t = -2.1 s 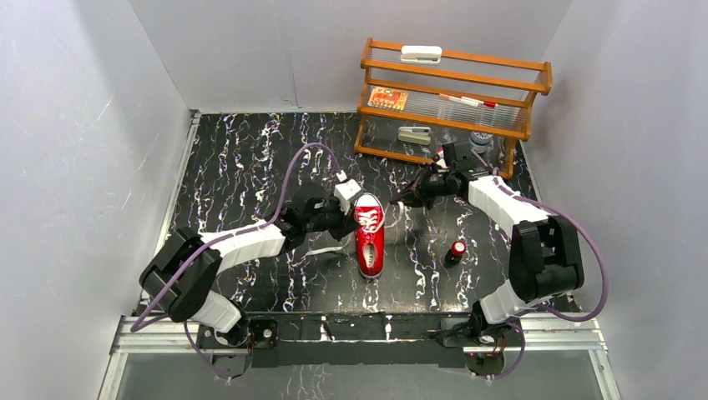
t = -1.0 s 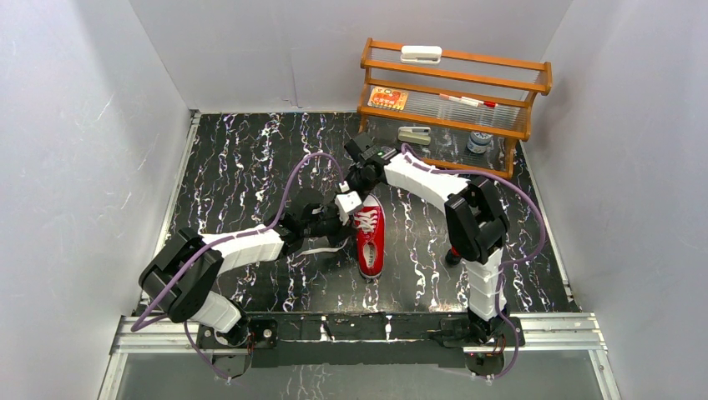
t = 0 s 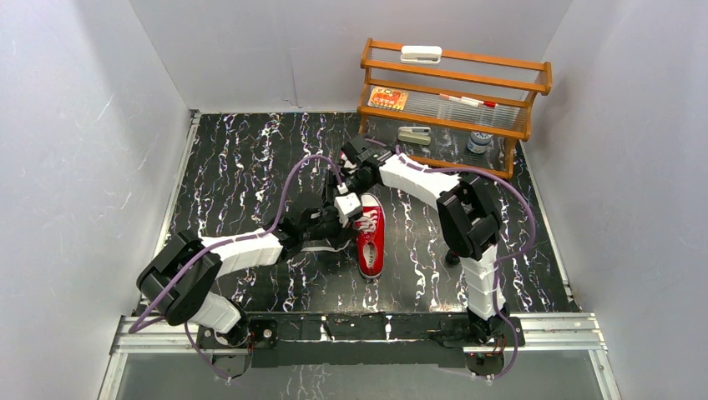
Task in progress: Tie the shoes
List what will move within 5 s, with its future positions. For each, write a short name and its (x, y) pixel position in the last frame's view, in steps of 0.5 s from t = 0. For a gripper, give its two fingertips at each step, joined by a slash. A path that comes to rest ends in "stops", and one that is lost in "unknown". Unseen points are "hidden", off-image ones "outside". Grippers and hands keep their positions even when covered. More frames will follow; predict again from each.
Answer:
white shoelace: (355, 228) (355, 230) (352, 233) (350, 234) (351, 232) (352, 230) (352, 230) (356, 236) (356, 238) (362, 236) (371, 233)
robot's right gripper: (317, 216)/(336, 225) (369, 191)/(389, 197) (364, 251)/(382, 239) (340, 264)/(348, 246) (328, 247)/(337, 233) (327, 238)/(333, 230) (325, 245)/(325, 245) (328, 255)/(328, 255) (339, 249)/(339, 249) (396, 249)/(396, 249) (414, 260)/(414, 260)

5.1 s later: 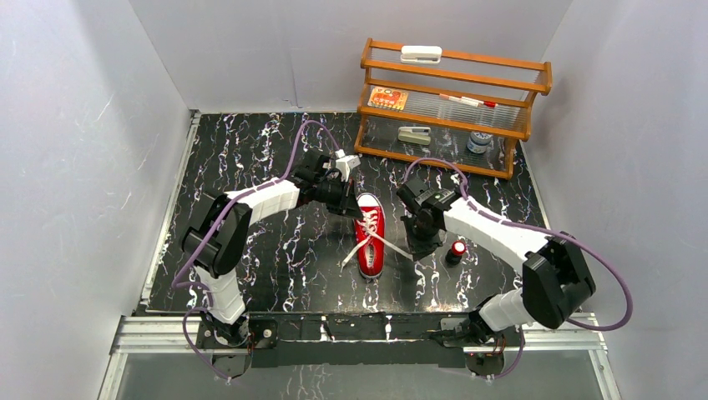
robot's left gripper: (363, 217)/(363, 217) (361, 221)/(361, 221) (361, 221)/(361, 221) (360, 222)/(360, 222) (358, 224)/(358, 224) (353, 232)/(353, 232) (348, 243)/(348, 243) (343, 247)/(345, 247) (345, 219)/(354, 221) (362, 225)/(367, 226) (366, 230)/(366, 230)
robot's right gripper: (415, 258)/(415, 258) (390, 250)/(407, 243) (383, 238)/(391, 231) (380, 241)/(384, 236) (381, 238)/(381, 238) (377, 239)/(377, 239) (381, 238)/(381, 238) (376, 238)/(376, 238) (379, 246)/(379, 246) (378, 243)/(378, 243) (375, 237)/(375, 237)

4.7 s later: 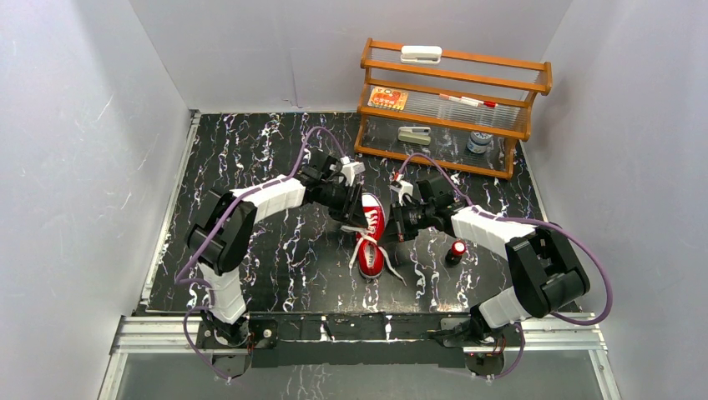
robot's right gripper: (378, 242)/(378, 242) (375, 237)/(375, 237) (372, 232)/(372, 232) (371, 230)/(371, 230) (371, 231)/(371, 231) (369, 220)/(375, 220) (371, 227)/(373, 227) (370, 227)/(370, 227) (361, 221)/(364, 222) (379, 218)/(382, 218) (371, 224)/(373, 224)

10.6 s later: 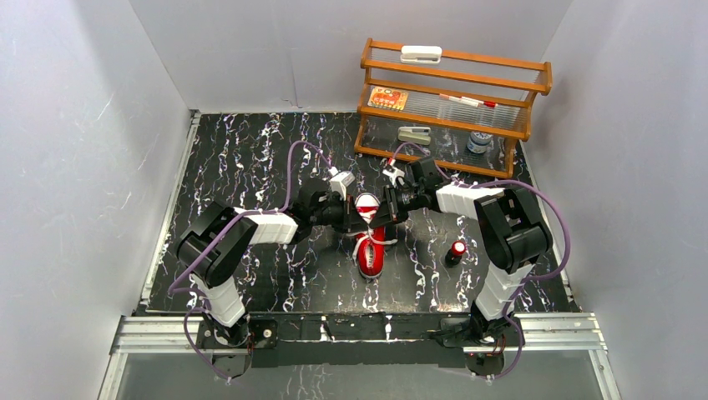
robot's left gripper: (371, 227)/(371, 227) (361, 226)/(368, 227) (349, 228)/(362, 231) (351, 225)/(363, 224) (354, 229)/(356, 229) (353, 232)/(353, 232) (350, 236)/(350, 236) (346, 239)/(346, 239) stops

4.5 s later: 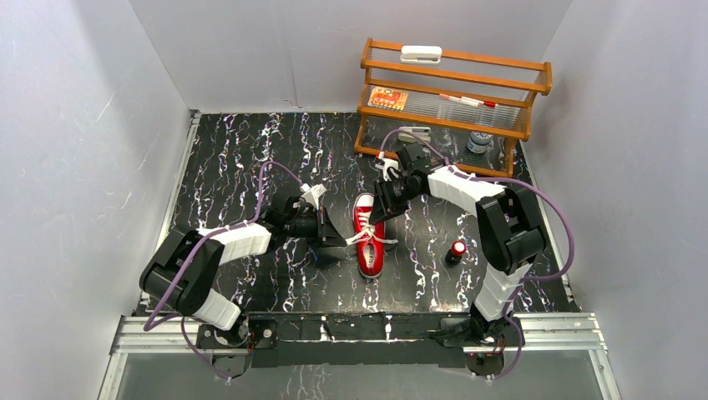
red sneaker: (370, 235) (370, 235) (370, 235) (370, 235) (370, 235) (368, 235) (358, 234) (339, 237) (363, 234) (370, 235) (370, 235)
white shoelace: (368, 231) (368, 231) (368, 231) (368, 231) (367, 231) (366, 230) (348, 232) hidden (356, 227) (364, 228) (364, 228)
robot's left gripper: (346, 244)/(346, 244) (347, 244)/(347, 244) (347, 244)/(347, 244) (345, 247)/(345, 247) (340, 247)/(340, 247) (334, 248)/(334, 248) (327, 257)/(327, 257) (328, 253)/(328, 253) (341, 233)/(351, 232) (310, 224)/(336, 226) (249, 131)/(285, 131)
robot's right gripper: (369, 221)/(375, 220) (366, 221)/(370, 221) (365, 222)/(367, 222) (374, 213)/(374, 213) (387, 221)/(387, 221) (396, 224)/(396, 224) (412, 220)/(412, 220) (413, 211)/(413, 211) (410, 212)/(417, 213) (416, 196)/(443, 199) (470, 144)/(511, 146)

